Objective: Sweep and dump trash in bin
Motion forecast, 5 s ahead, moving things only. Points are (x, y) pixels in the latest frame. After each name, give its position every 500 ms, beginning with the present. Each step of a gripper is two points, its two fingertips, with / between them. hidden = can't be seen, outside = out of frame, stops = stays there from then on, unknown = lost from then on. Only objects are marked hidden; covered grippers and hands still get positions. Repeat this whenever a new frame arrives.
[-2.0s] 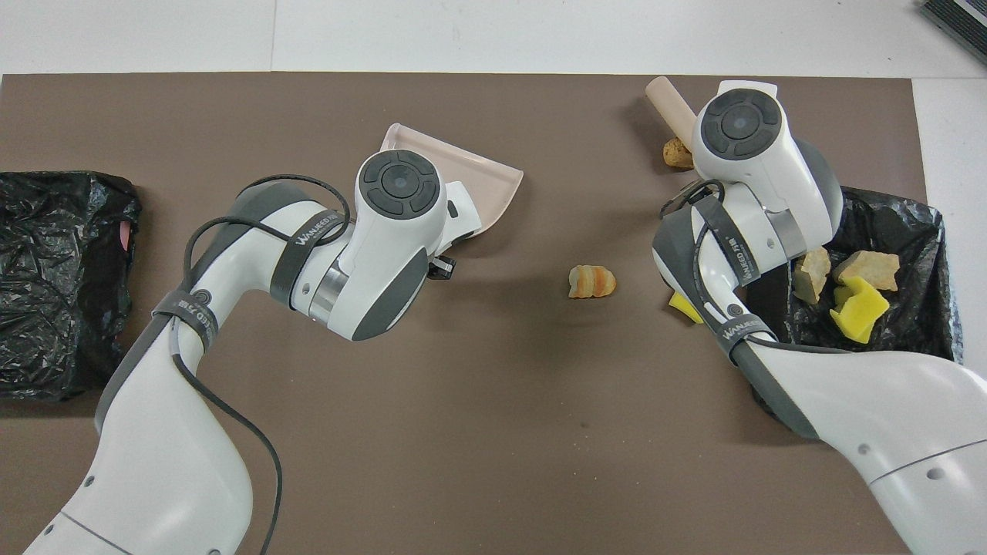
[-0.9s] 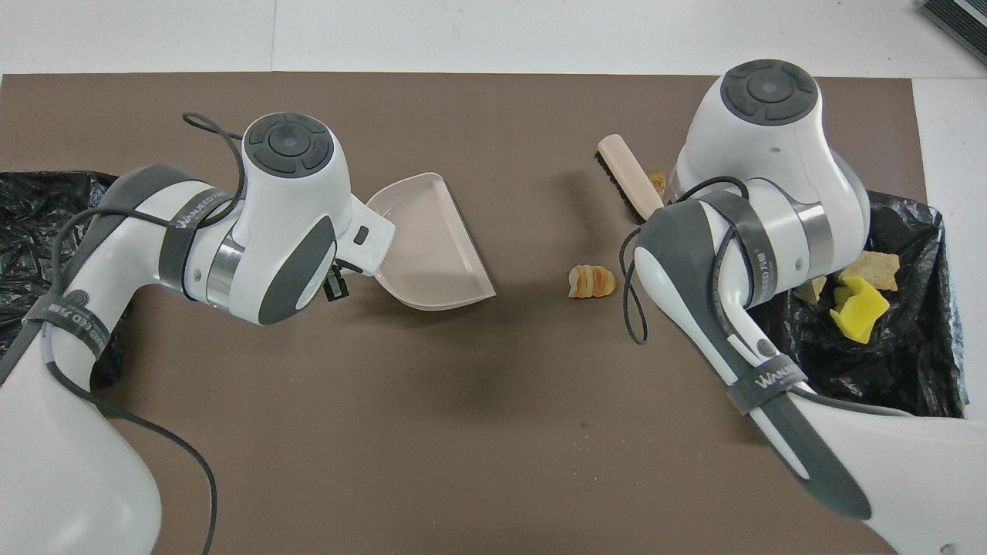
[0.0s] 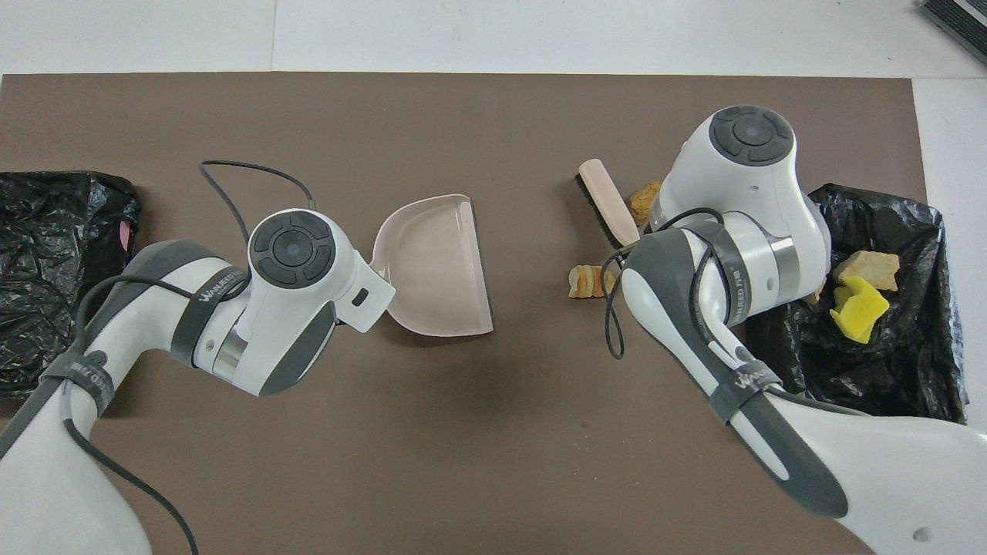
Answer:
beige hand brush: (626, 239) (602, 244) (667, 226) (647, 238) (561, 277) (482, 293) (525, 274) (658, 270) (708, 312) (705, 328) (657, 317)
brown nugget: (646, 200) (645, 205) (647, 205) (605, 229) (524, 266) (440, 306) (427, 315) stops
yellow-green sponge piece: hidden hidden (689, 302) hidden hidden (689, 302) hidden hidden (689, 302) (676, 302) (634, 293)
robot's right gripper: (654, 265)/(640, 271) (630, 273)/(616, 279) (722, 233)/(707, 239) (665, 264)/(650, 268) (580, 304)/(566, 309) (486, 337)/(471, 340) (548, 313)/(533, 314) (680, 311)/(662, 311) (738, 340)/(722, 339) (729, 367)/(713, 367) (671, 348)/(656, 350)

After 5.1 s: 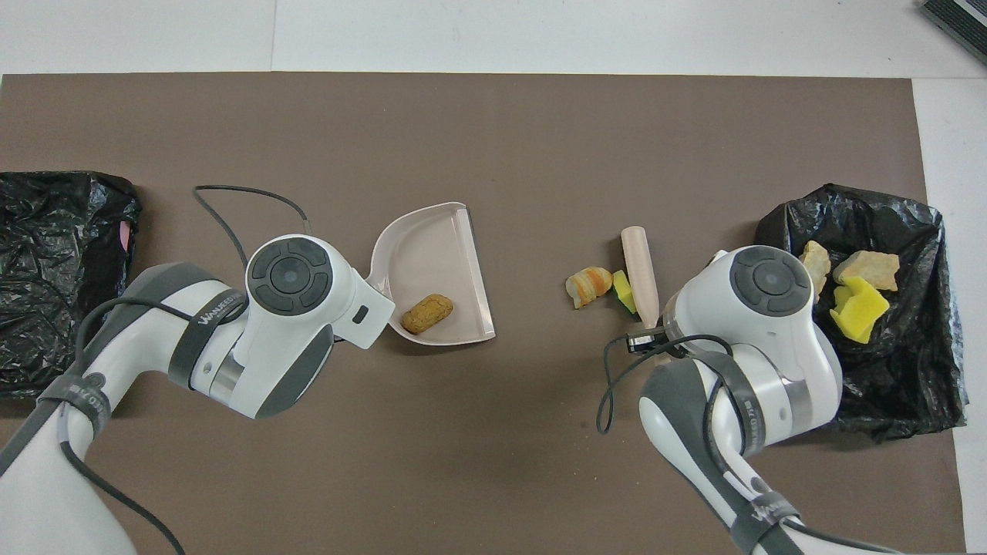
beige dustpan: (421, 279) (421, 279) (420, 276) (414, 271) (406, 264) (402, 258) (358, 224) (266, 199) (140, 198) (48, 205) hidden
beige hand brush: (649, 315) (567, 311) (494, 326) (465, 309) (473, 290) (513, 314) (502, 383) (460, 421) (433, 430) (430, 438) (425, 445)
brown nugget: (427, 315) (427, 315) (426, 313) (414, 296) (412, 288) (407, 282) (366, 246) (280, 222) (154, 219) (54, 225) hidden
small striped croissant: (589, 287) (530, 308) (469, 322) hidden (456, 301) (458, 296) (423, 253) (344, 218) (222, 203) (122, 200) hidden
yellow-green sponge piece: (626, 291) (547, 288) (468, 305) (427, 313) (427, 305) (424, 299) (387, 260) (305, 232) (182, 223) (80, 227) hidden
robot's left gripper: (337, 303)/(333, 285) (337, 303)/(333, 285) (337, 303)/(332, 285) (336, 304)/(330, 286) (334, 303)/(327, 286) (330, 301)/(322, 284) (291, 279)/(279, 263) (198, 276)/(181, 262) (68, 285)/(47, 273) outside outside
robot's right gripper: (663, 347)/(648, 349) (581, 345)/(566, 348) (509, 365)/(494, 367) (466, 351)/(450, 351) (477, 332)/(460, 332) (538, 362)/(520, 364) (519, 437)/(500, 439) (466, 478)/(448, 479) (439, 479)/(422, 480) (447, 477)/(411, 480) (474, 463)/(408, 466)

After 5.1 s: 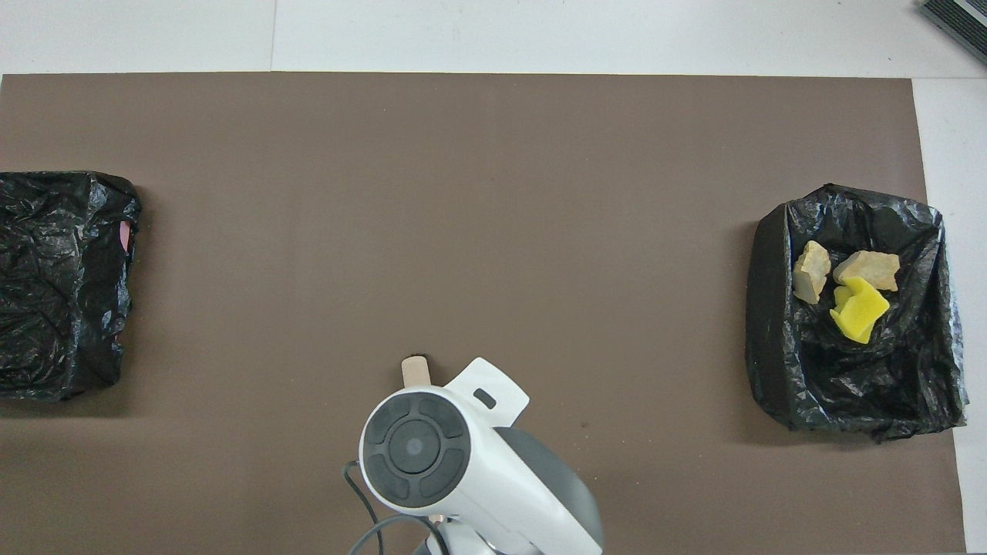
beige dustpan: hidden (0, 328) hidden hidden hidden hidden (32, 223) (116, 178) (269, 177) (377, 200) (437, 220)
robot's left gripper: outside outside outside outside outside outside outside (30, 262)/(7, 247) (246, 258)/(223, 253) (397, 282)/(377, 282) (440, 297)/(421, 296)
robot's right gripper: (494, 450)/(425, 456) (591, 385)/(513, 405) (746, 309)/(669, 339) (874, 274)/(793, 295) (952, 264)/(868, 271) (971, 270)/(885, 272) (974, 270)/(887, 273) (968, 278)/(880, 282) stops

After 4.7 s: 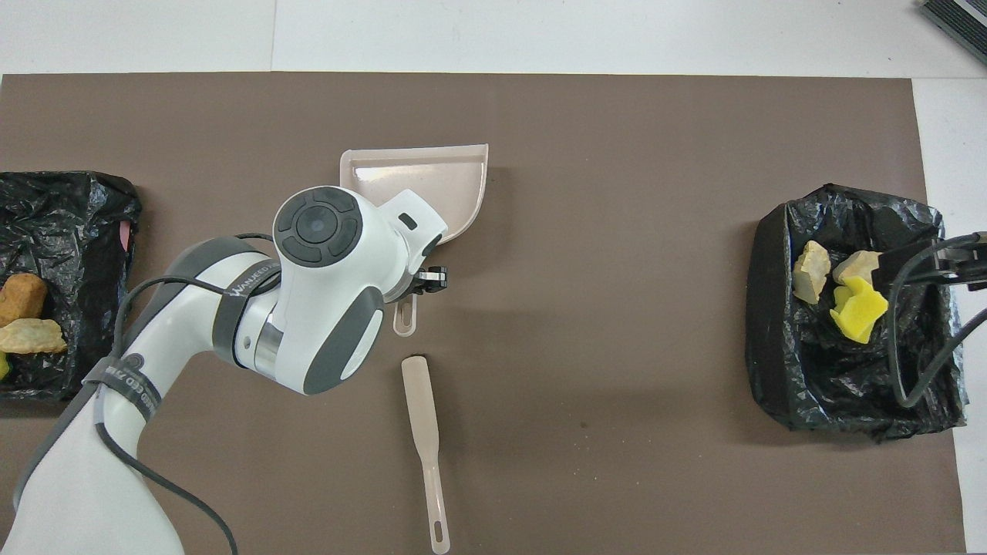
beige dustpan: (413, 211) (453, 226) (456, 237) (450, 237) stops
robot's left gripper: (417, 285)/(397, 286) (448, 302)/(429, 300) (458, 309)/(439, 308) (457, 307)/(437, 308) (450, 272)/(395, 283) (385, 214)/(326, 233) (261, 227)/(190, 236) (156, 236)/(80, 234) (83, 231)/outside (48, 240)/outside (49, 241)/outside

